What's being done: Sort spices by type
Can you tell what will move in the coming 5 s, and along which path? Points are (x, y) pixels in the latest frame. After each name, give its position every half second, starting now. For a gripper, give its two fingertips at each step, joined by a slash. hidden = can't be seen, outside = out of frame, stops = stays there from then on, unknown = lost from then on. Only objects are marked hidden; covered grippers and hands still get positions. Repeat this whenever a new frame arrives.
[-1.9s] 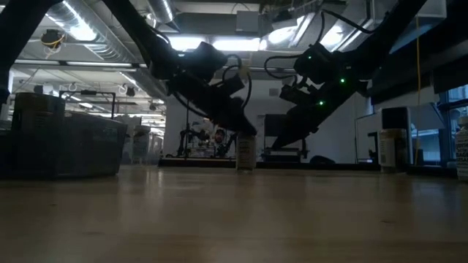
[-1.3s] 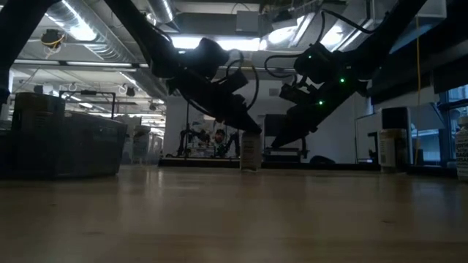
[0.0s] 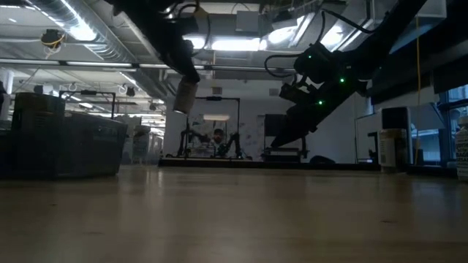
small pale spice bottle: (186, 94) (146, 98) (140, 115) (139, 126) (140, 139) (140, 145) stops
robot's left gripper: (191, 78)/(196, 80) (149, 82)/(156, 84) (143, 101)/(150, 103) (141, 111)/(148, 113) (141, 126)/(149, 129) (142, 129)/(151, 132) (143, 106)/(153, 108) (181, 88)/(183, 81) (197, 98)/(197, 90) (204, 90)/(203, 81) (205, 89)/(204, 80)
robot's right gripper: (272, 146)/(278, 145) (268, 142)/(275, 141) (268, 142)/(275, 141) (268, 142)/(275, 141) (268, 142)/(274, 141) (268, 142)/(274, 141) (268, 142)/(275, 141) (270, 136)/(275, 135) (328, 89)/(328, 91) (398, 80)/(395, 84) (448, 92)/(442, 93)

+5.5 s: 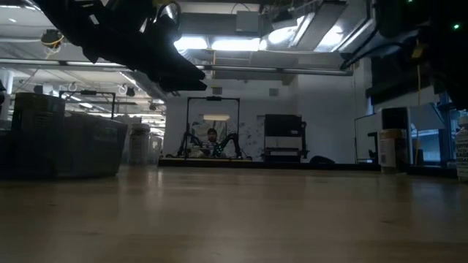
white-capped spice bottle: (466, 149) (466, 149) (446, 143) (398, 128) (341, 121) (303, 117) (289, 115) (281, 121) (273, 131) (264, 141) (261, 145)
robot's left gripper: (206, 88)/(204, 79) (206, 88)/(205, 78) (207, 86)/(205, 76) (207, 86)/(205, 76) (218, 79)/(217, 65) (261, 93)/(261, 89) (269, 127)/(270, 127) (264, 141)/(264, 141) (233, 140)/(233, 140) (239, 133)/(240, 132) (248, 120)/(252, 112)
robot's right gripper: outside outside outside (445, 117)/(433, 117) (351, 101)/(346, 102) (315, 102)/(312, 104) (298, 95)/(297, 98) (272, 106)/(272, 108) (256, 124)/(258, 123) (285, 100)/(283, 102) (327, 138)/(328, 135)

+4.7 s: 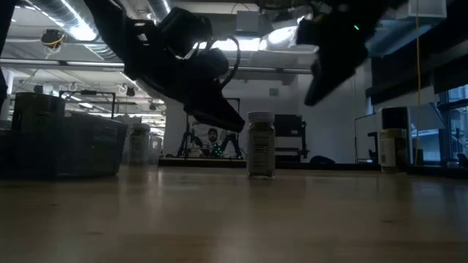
white-capped spice bottle: (261, 145) (261, 145) (261, 145) (256, 135) (232, 116) (187, 95) (155, 92) (130, 98) (123, 120) (121, 133) (121, 142)
robot's left gripper: (241, 130)/(243, 126) (257, 111)/(261, 102) (263, 124)/(267, 119) (266, 123)/(269, 121) (237, 89)/(241, 88) (190, 76)/(195, 78) (155, 63)/(163, 66) (131, 80)/(141, 84) (123, 102)/(134, 105) (121, 117)/(132, 120) (119, 123)/(131, 127)
robot's right gripper: (309, 105)/(307, 105) (325, 147)/(327, 145) (319, 146)/(323, 146) (317, 144)/(321, 143) stops

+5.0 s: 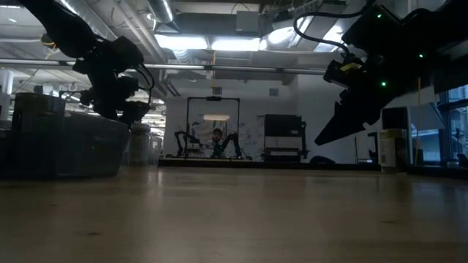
robot's left gripper: (119, 123)/(131, 127) (118, 124)/(130, 128) (117, 125)/(131, 129) (118, 118)/(131, 122) (153, 88)/(162, 84) (178, 81)/(183, 73) (184, 97)/(187, 92) (184, 99)/(187, 95) (185, 98)/(188, 93) (185, 99)/(188, 95) (182, 105)/(185, 101)
robot's right gripper: (316, 144)/(320, 140) (316, 144)/(320, 140) (316, 144)/(320, 140) (316, 144)/(319, 141) (319, 145)/(319, 144) (313, 128)/(320, 121) (334, 110)/(345, 97) (358, 111)/(373, 102) (378, 128)/(391, 117) (383, 138)/(395, 125) (384, 146)/(395, 132)

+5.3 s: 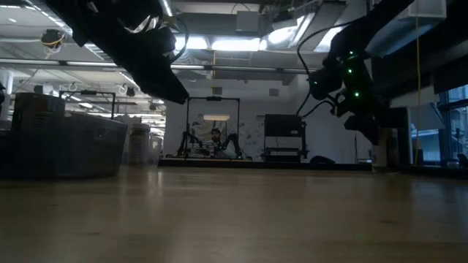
large brown spice jar: (385, 150) (372, 149) (359, 149) (349, 149) (338, 148) (301, 131) (259, 112) (236, 115) (237, 137) (231, 140) (226, 142)
robot's left gripper: (184, 102)/(187, 98) (184, 102)/(187, 98) (184, 103)/(187, 98) (184, 103)/(187, 98) (184, 103)/(187, 98) (184, 102)/(187, 96) (181, 102)/(182, 96) (156, 117)/(154, 112) (150, 115)/(145, 112) (151, 114)/(148, 110) (169, 102)/(168, 96)
robot's right gripper: (376, 146)/(385, 133) (341, 131)/(351, 124) (345, 129)/(353, 125) (351, 145)/(359, 144) (346, 150)/(351, 149) (307, 136)/(309, 138) (264, 110)/(264, 119) (235, 112)/(238, 120) (240, 138)/(244, 142) (252, 129)/(254, 136) (302, 143)/(300, 144)

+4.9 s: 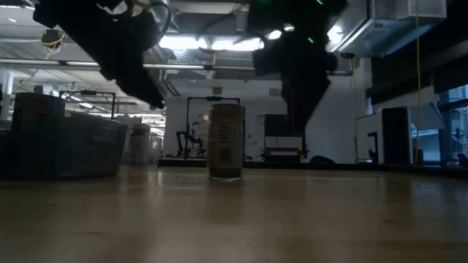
large brown spice jar: (226, 142) (226, 142) (226, 142) (226, 142) (225, 141) (223, 141) (220, 140) (209, 114) (178, 90) (124, 95) (91, 99)
robot's left gripper: (163, 108)/(161, 103) (192, 78)/(194, 71) (210, 99)/(215, 91) (231, 109)/(236, 104) (235, 111)/(241, 107) (231, 113)/(238, 112) (224, 123)/(230, 122) (224, 113)/(229, 111) (181, 60)/(178, 47) (112, 68)/(107, 53) (113, 95)/(108, 83)
robot's right gripper: (296, 131)/(292, 133) (322, 179)/(323, 176) (311, 179)/(312, 175) (310, 179)/(312, 175) (308, 178)/(310, 174) (307, 178)/(310, 174) (303, 175)/(305, 172) (302, 175)/(305, 172) (301, 174)/(304, 172) (296, 171)/(300, 170) (294, 170)/(298, 169)

